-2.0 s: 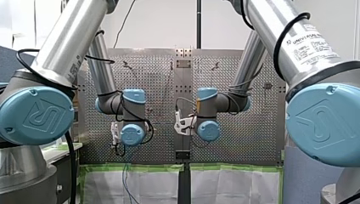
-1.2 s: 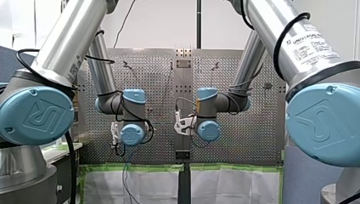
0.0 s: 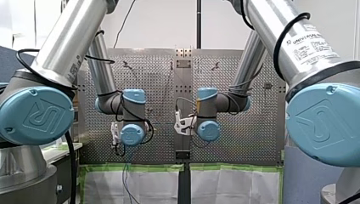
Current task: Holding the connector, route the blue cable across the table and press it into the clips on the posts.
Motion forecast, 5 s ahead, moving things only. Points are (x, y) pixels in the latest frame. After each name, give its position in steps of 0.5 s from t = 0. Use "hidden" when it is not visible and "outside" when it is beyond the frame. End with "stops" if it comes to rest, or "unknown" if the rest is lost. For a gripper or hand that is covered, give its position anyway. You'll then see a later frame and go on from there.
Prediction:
thin blue cable: (128, 165) (128, 165) (128, 165) (128, 165) (128, 164) (126, 163) (126, 161) (125, 159) (125, 152) (124, 143) (123, 139)
robot's left gripper: (147, 123) (147, 123) (147, 123) (147, 123) (147, 123) (139, 122) (139, 122) (133, 117) (131, 101) (126, 83) (123, 68)
robot's right gripper: (192, 121) (192, 121) (192, 121) (192, 128) (193, 146) (194, 146) (194, 144) (185, 121) (174, 95) (168, 69) (164, 51)

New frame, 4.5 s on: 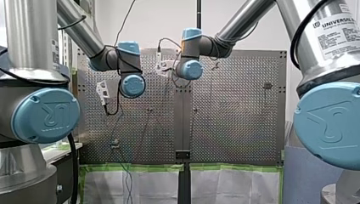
thin blue cable: (124, 143) (123, 139) (122, 135) (120, 134) (119, 134) (118, 134) (118, 133) (119, 133) (119, 132) stops
robot's left gripper: (126, 83) (123, 68) (120, 62) (119, 62) (116, 62) (116, 64) (116, 65) (114, 68) (115, 71) (115, 68) (118, 72)
robot's right gripper: (168, 69) (164, 51) (162, 62) (159, 59) (157, 64) (155, 60) (154, 65) (154, 61) (155, 62) (157, 61) (158, 60)

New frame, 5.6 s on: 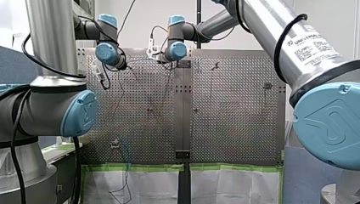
thin blue cable: (122, 129) (122, 129) (122, 129) (122, 129) (121, 129) (122, 131) (126, 133) (128, 137) stops
robot's left gripper: (123, 63) (132, 59) (134, 63) (134, 66) (134, 66) (132, 73) (132, 87) (132, 104) (134, 102) (137, 110) (138, 112)
robot's right gripper: (159, 59) (160, 60) (160, 60) (160, 60) (160, 60) (159, 65) (161, 78) (165, 92) (163, 100) (164, 108) (167, 108)

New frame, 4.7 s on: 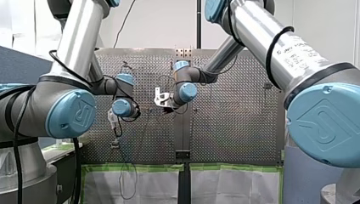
thin blue cable: (129, 139) (129, 139) (127, 135) (127, 127) (128, 122) (128, 121) stops
robot's left gripper: (138, 111) (139, 112) (140, 110) (138, 114) (137, 117) (137, 114) (142, 110) (152, 102) (160, 102) (163, 106) (164, 112)
robot's right gripper: (165, 109) (168, 107) (172, 106) (178, 110) (179, 110) (180, 110) (181, 110) (182, 109) stops

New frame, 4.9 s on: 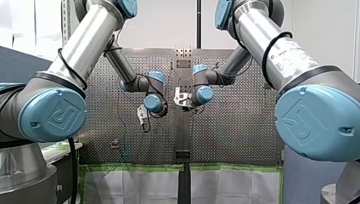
thin blue cable: (128, 119) (128, 119) (128, 118) (129, 116) (130, 112) (133, 105) (134, 101) stops
robot's left gripper: (164, 110) (164, 116) (164, 115) (163, 103) (163, 90) (163, 74) (160, 55) (162, 69) (161, 66) (161, 71) (159, 69)
robot's right gripper: (184, 108) (184, 107) (185, 102) (186, 88) (188, 77) (189, 62) (191, 51) (190, 59) (189, 62) (191, 65) (197, 66)

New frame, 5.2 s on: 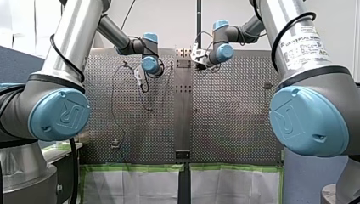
robot's left gripper: (160, 70) (160, 71) (164, 64) (175, 57) (180, 57) (182, 62) (182, 62) (183, 64) (182, 67) stops
robot's right gripper: (197, 66) (198, 67) (201, 62) stops

